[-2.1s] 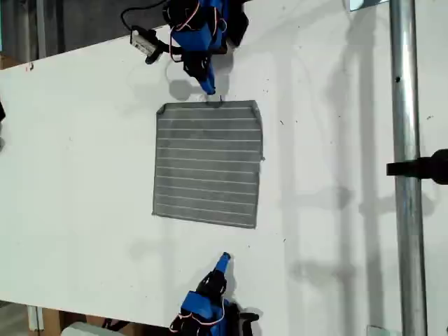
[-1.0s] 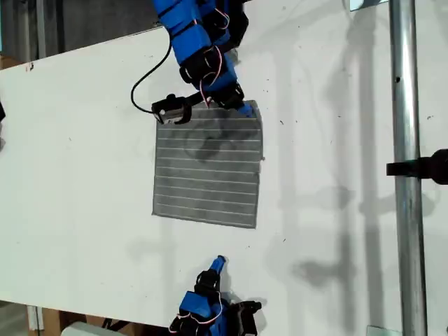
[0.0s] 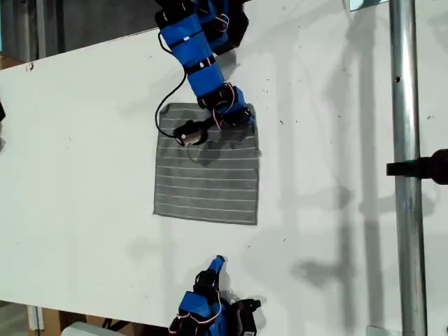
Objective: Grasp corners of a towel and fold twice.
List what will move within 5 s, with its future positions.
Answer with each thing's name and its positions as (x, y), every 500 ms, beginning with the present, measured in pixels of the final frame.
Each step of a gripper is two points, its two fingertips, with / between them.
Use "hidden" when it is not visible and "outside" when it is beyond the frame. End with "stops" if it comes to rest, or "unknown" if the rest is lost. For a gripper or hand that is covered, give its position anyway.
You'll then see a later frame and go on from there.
gray striped towel: (206, 163) (206, 163) (206, 163) (205, 163) (203, 162) (204, 163) (206, 165) (205, 166) (207, 168) (211, 172) (206, 169)
robot's left gripper: (221, 257)/(221, 257) (206, 256)/(206, 256) (224, 232)/(233, 223) (239, 225)/(253, 213) (242, 224)/(248, 218) (238, 223)/(239, 223) (232, 235)/(244, 225) (237, 229)/(253, 215) (237, 227)/(237, 226) (244, 240)/(245, 240) (194, 224)/(194, 224)
robot's right gripper: (243, 115)/(243, 114) (244, 117)/(243, 117) (244, 117)/(243, 117) (244, 118)/(243, 117) (244, 119)/(244, 119) (246, 120)/(246, 120) (247, 121)/(247, 121) (247, 123)/(247, 122) (248, 125)/(248, 125) (266, 130)/(266, 130) (198, 104)/(198, 103)

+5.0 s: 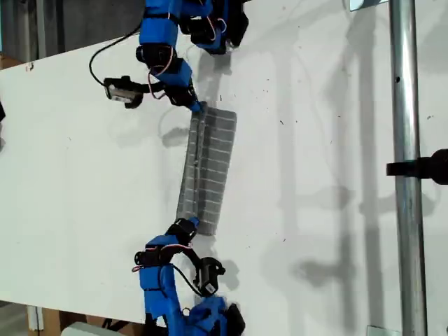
gray striped towel: (206, 169) (202, 175) (202, 175) (202, 175) (202, 176) (200, 175) (190, 174) (196, 175) stops
robot's left gripper: (194, 224)/(194, 224) (191, 218)/(192, 217) (199, 220)/(199, 220) (199, 224)/(199, 224) (198, 226)/(198, 225) (185, 228)/(185, 227) (175, 224)/(175, 223) (199, 229)/(199, 228) (187, 243)/(194, 232) (197, 256)/(208, 238) (205, 262)/(214, 249)
robot's right gripper: (198, 104)/(198, 103) (200, 110)/(199, 110) (201, 117)/(200, 107) (209, 127)/(208, 116) (208, 127)/(208, 127) (189, 120)/(189, 120) (185, 121)/(185, 121) (207, 125)/(207, 125) (202, 111)/(201, 98) (211, 90)/(215, 70) (203, 113)/(209, 91)

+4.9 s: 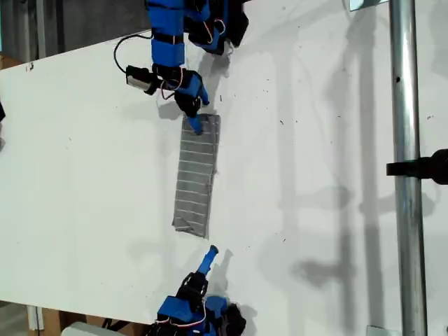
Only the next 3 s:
gray striped towel: (197, 175) (195, 181) (201, 168) (207, 155) (207, 164) stops
robot's left gripper: (205, 262)/(214, 248) (205, 262)/(213, 250) (205, 262)/(213, 252) (205, 262)/(212, 252) (206, 262)/(212, 252) (208, 246)/(210, 243) (224, 258)/(227, 254)
robot's right gripper: (203, 108)/(209, 86) (201, 137)/(204, 127) (207, 87)/(207, 87) (193, 166)/(194, 166) (166, 161)/(170, 155) (198, 95)/(198, 95) (210, 89)/(212, 84)

